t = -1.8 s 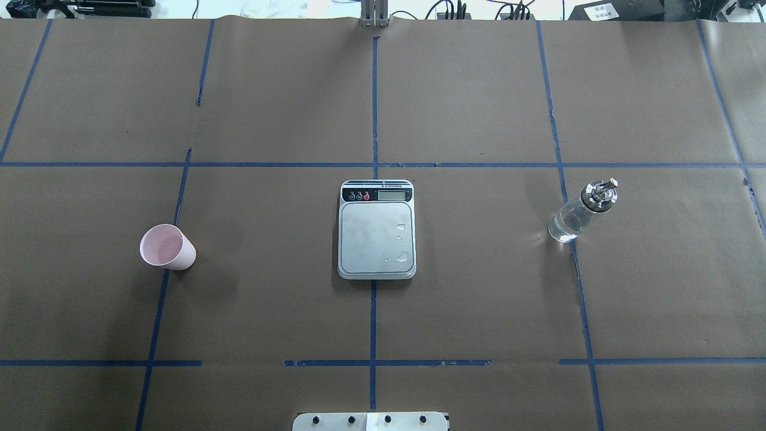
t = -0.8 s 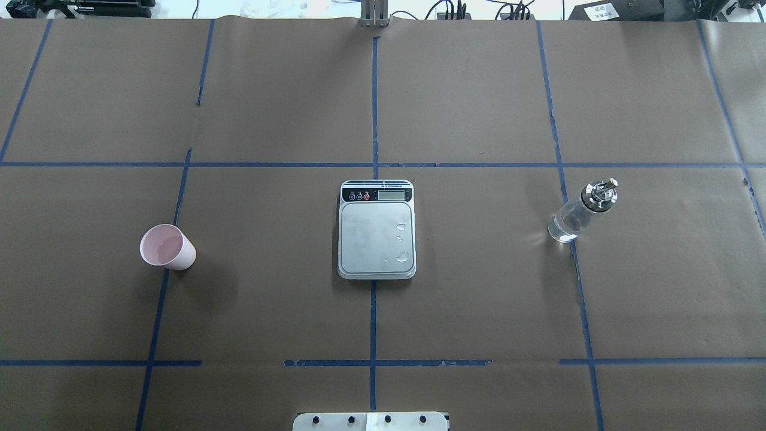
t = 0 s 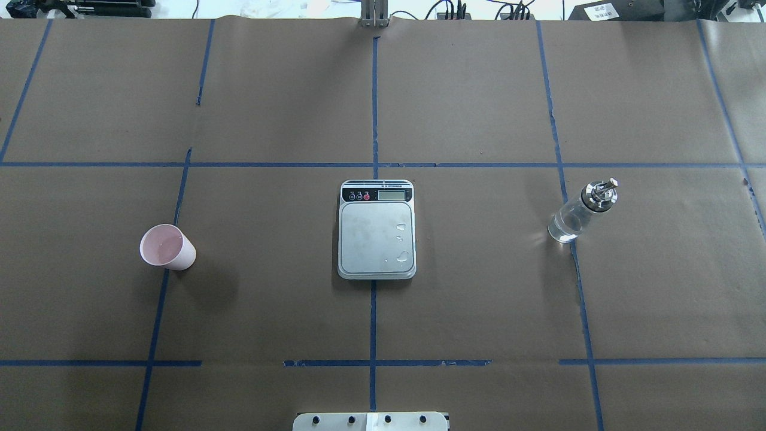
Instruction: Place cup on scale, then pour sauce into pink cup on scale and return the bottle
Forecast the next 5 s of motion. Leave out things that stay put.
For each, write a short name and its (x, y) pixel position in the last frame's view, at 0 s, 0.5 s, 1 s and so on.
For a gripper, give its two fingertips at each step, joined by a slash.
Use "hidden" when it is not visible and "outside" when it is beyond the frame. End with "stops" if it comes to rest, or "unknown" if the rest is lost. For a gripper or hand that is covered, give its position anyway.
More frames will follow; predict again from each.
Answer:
pink cup: (168, 247) (168, 247) (168, 247) (168, 247) (168, 249) (169, 252) (170, 254) (196, 238) (242, 214) (285, 210) (327, 209)
robot's left gripper: outside/(21, 137) (49, 173)/(100, 168) (122, 237)/(170, 224) (127, 257)/(171, 244) (121, 260)/(166, 249) (130, 259)/(163, 252) (148, 258)/(153, 257) (173, 246)/(175, 246) (231, 217)/(232, 216) (281, 197)/(282, 196) (326, 195)/(327, 194)
robot's right gripper: outside outside outside outside outside outside outside (737, 107)/outside (679, 127)/(732, 139) (648, 169)/(705, 175) (640, 191)/(693, 192)

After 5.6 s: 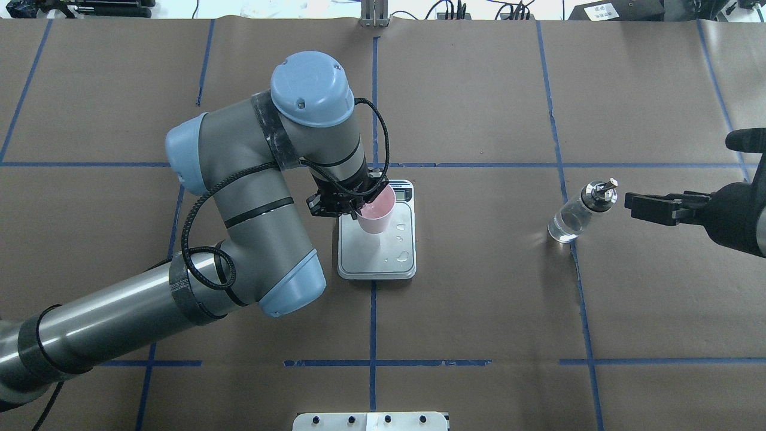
pink cup: (376, 208) (376, 215) (376, 223) stops
robot's left gripper: (353, 214)/(355, 213) (357, 227)/(358, 227) (354, 230)/(356, 229) (353, 230)/(360, 227) (328, 210)/(374, 194) (285, 164)/(339, 151) (245, 170)/(301, 159) (208, 179)/(264, 173) (167, 172)/(223, 175) (155, 168)/(211, 172) (150, 163)/(206, 167)
robot's right gripper: (626, 199)/(679, 198) (625, 202)/(678, 199) (619, 203)/(673, 199) (615, 204)/(668, 199) (614, 207)/(666, 202) (596, 227)/(647, 221) (590, 235)/(636, 229) (572, 238)/(617, 232) (559, 239)/(604, 232) (567, 233)/(612, 226) (564, 222)/(609, 217)

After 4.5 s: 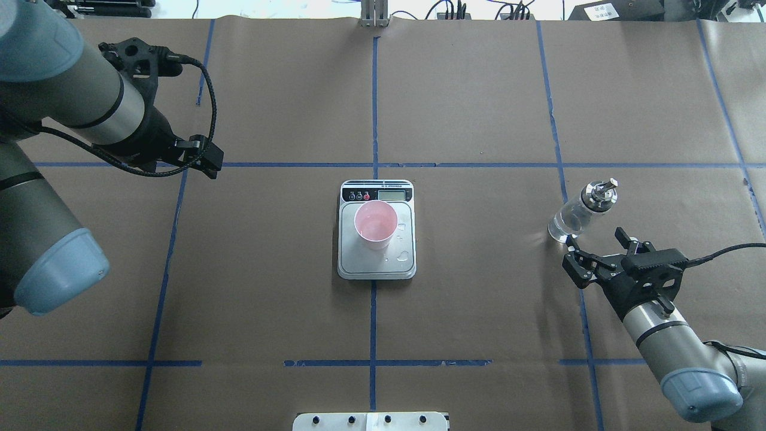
clear bottle with metal spout: (582, 212) (582, 212) (582, 212) (582, 203) (582, 172) (563, 153) (537, 137) (522, 147) (506, 167) (487, 189) (477, 196)
robot's left gripper: (155, 168)/(211, 172) (150, 163)/(207, 167) (149, 162)/(205, 166) (149, 162)/(206, 165) (137, 155)/(194, 160) (48, 146)/(106, 162) outside outside outside outside outside
robot's right gripper: (567, 233)/(613, 227) (564, 222)/(609, 217) (556, 213)/(601, 209) (555, 199)/(592, 196) (554, 168)/(587, 161) (532, 148)/(568, 137) (511, 136)/(547, 120) (512, 142)/(545, 121) (495, 177)/(524, 157) (461, 192)/(484, 174) (464, 187)/(478, 168)

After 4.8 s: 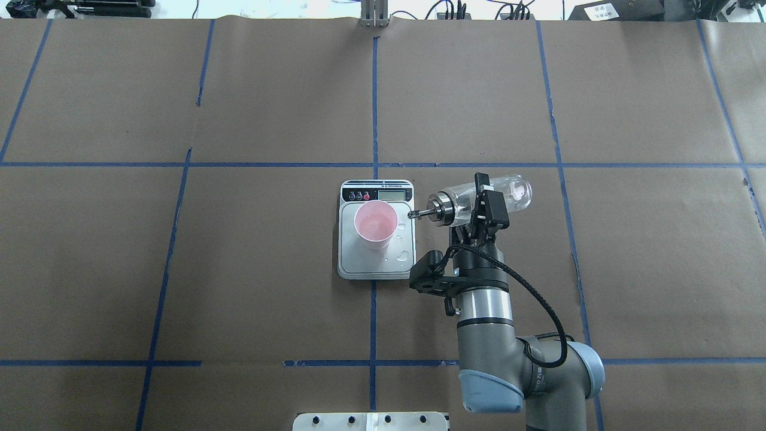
clear bottle with metal spout: (478, 200) (477, 193) (476, 186) (473, 180) (467, 179) (469, 178) (471, 178) (473, 179) (473, 184) (474, 188) (483, 189)
robot's right gripper: (461, 191)/(480, 173) (462, 178)/(474, 159) (465, 174)/(472, 154) (464, 172)/(466, 153) (460, 170)/(459, 152) (461, 169)/(460, 151) (464, 170)/(463, 152) (462, 169)/(465, 150) (450, 171)/(464, 151) (439, 175)/(466, 159) (467, 178)/(501, 165)

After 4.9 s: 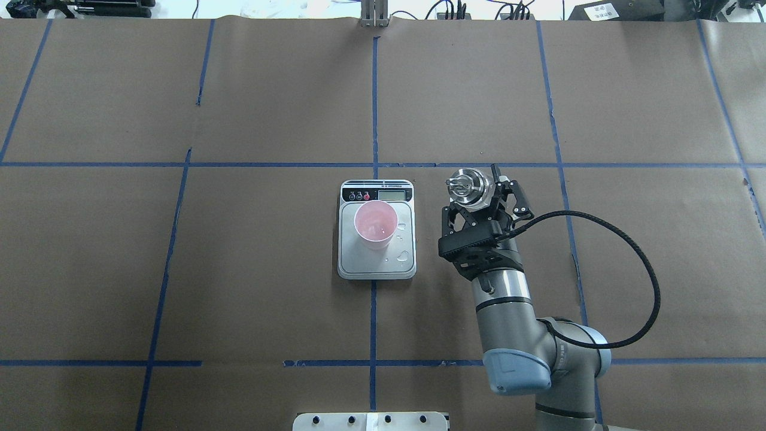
clear bottle with metal spout: (474, 192) (515, 181) (556, 170) (587, 166) (590, 175) (588, 179) (586, 179) (585, 179) (584, 180) (582, 184) (583, 187)
robot's right gripper: (457, 178)/(490, 164) (505, 166)/(540, 155) (549, 153)/(583, 148) (564, 159)/(597, 157) (566, 166)/(598, 165) (566, 169)/(597, 168) (564, 171)/(595, 169) (561, 170)/(593, 169) (561, 170)/(592, 169) (559, 170)/(594, 169) (557, 172)/(600, 171)

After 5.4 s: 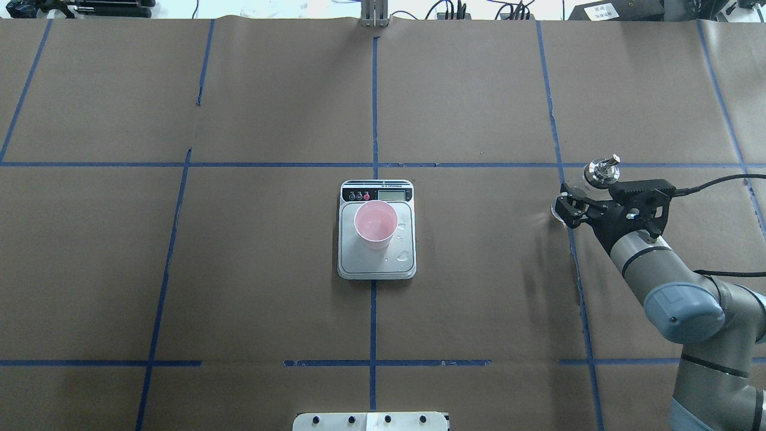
robot's right gripper: (561, 185)/(607, 182) (575, 211)/(621, 206) (619, 224)/(671, 217) (651, 211)/(717, 202) (693, 161)/(761, 142) outside outside outside outside outside outside

